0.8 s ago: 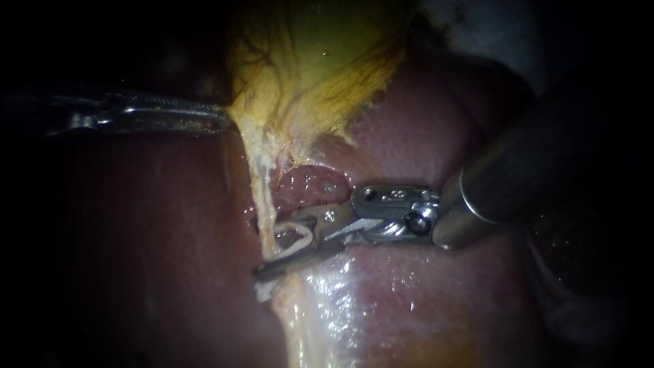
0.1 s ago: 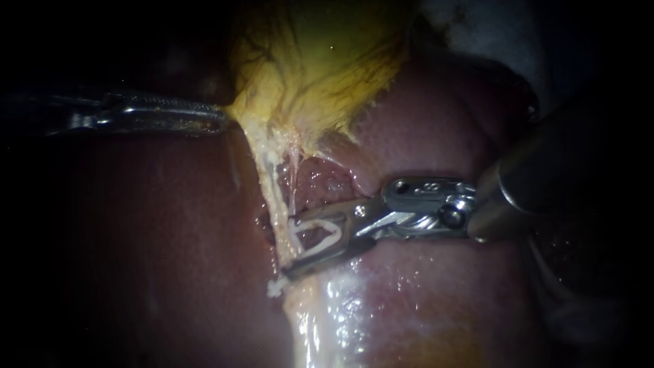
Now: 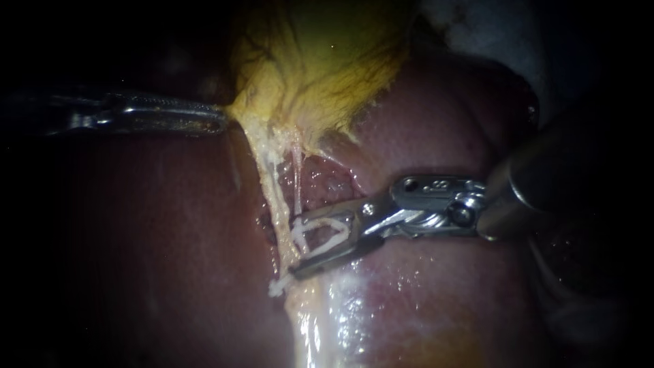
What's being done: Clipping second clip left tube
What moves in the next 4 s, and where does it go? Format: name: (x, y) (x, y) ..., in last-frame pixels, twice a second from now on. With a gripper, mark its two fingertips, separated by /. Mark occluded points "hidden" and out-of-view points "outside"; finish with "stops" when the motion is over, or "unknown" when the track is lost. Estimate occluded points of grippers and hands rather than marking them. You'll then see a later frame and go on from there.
white surgical clip: (321, 235) (350, 238) (336, 235) (329, 235) (324, 232) (305, 236) (290, 258) (283, 275) (279, 270)
thin pink tube: (297, 194) (310, 193) stops
right gripper: (291, 222)/(292, 273) (319, 225)/(326, 278) (302, 223)/(315, 279) (296, 224)/(308, 277) (292, 223)/(305, 270) (275, 225)/(286, 269) (262, 246)/(274, 292) (254, 270)/(265, 304) (248, 271)/(253, 290)

